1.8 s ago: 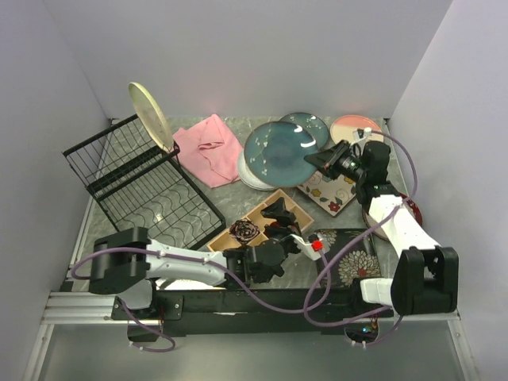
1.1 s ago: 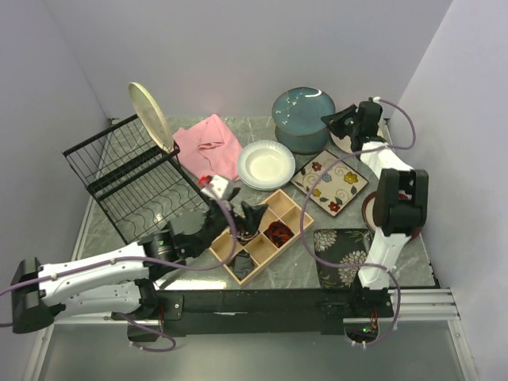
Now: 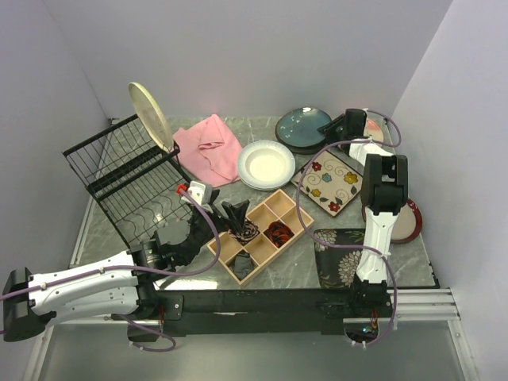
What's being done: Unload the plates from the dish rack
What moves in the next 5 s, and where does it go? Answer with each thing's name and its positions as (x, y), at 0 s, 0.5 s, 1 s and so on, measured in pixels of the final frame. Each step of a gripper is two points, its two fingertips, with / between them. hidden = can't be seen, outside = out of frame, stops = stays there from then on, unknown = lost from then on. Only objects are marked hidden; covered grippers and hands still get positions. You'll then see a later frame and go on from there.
robot's left gripper: (220, 191)/(248, 200) (221, 191)/(249, 201) (223, 193)/(251, 203) (223, 193)/(251, 203) (208, 170)/(239, 172) (150, 111)/(169, 102) (157, 114)/(176, 106) (155, 115)/(167, 110) (153, 116)/(163, 112) stops
robot's right gripper: (318, 129)/(322, 135) (323, 134)/(328, 140) (326, 133)/(333, 141) (328, 127)/(332, 132) (321, 110)/(335, 124) (293, 130)/(313, 140) (284, 151)/(305, 157) (282, 157)/(304, 163) (285, 156)/(308, 162) stops

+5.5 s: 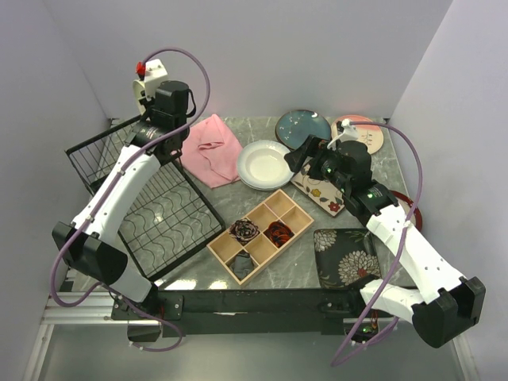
cream and green plate with sprig: (152, 114) (154, 114) (152, 107) (161, 109) (174, 113) (224, 143) (247, 163) (258, 171) (258, 178) (260, 179) (265, 172)
robot's left gripper: (157, 110)/(161, 109) (159, 110)/(163, 109) (157, 103)/(161, 101) (155, 101)/(160, 100) (181, 111)/(186, 113) (236, 148)/(238, 151) (262, 175)/(263, 178) (275, 186)/(276, 188) (272, 192)/(272, 195) (273, 190)/(273, 195) (276, 182)/(278, 196)
robot's right gripper: (286, 156)/(309, 161) (286, 156)/(309, 161) (285, 156)/(308, 161) (285, 156)/(308, 161) (293, 136)/(314, 144) (303, 132)/(320, 142) (295, 140)/(309, 150) (285, 155)/(291, 160) (286, 167)/(286, 167) (287, 171)/(288, 172) (294, 164)/(294, 166)

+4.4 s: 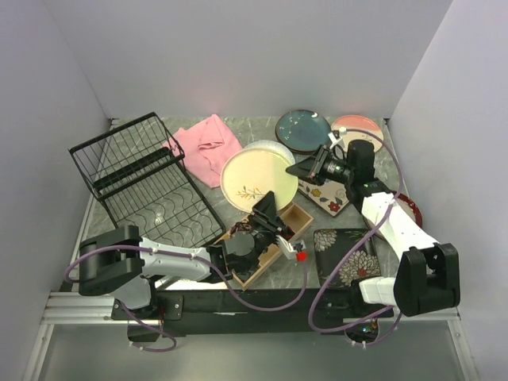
cream and green plate with sprig: (260, 180) (265, 175) (267, 158) (298, 133) (335, 128) (359, 137) (364, 132) (360, 131) stops
robot's left gripper: (273, 192)/(273, 196) (276, 183)/(277, 196) (280, 182)/(287, 201) (280, 177)/(303, 202) (239, 183)/(265, 199) (234, 195)/(259, 211) stops
robot's right gripper: (286, 170)/(287, 171) (293, 166)/(293, 168) (294, 154)/(294, 155) (315, 137)/(315, 139) (369, 134)/(369, 136) (378, 150)/(378, 152) (380, 138)/(380, 145) (377, 135)/(380, 145) (376, 140)/(378, 149) (363, 112)/(376, 132) (287, 181)/(311, 186)

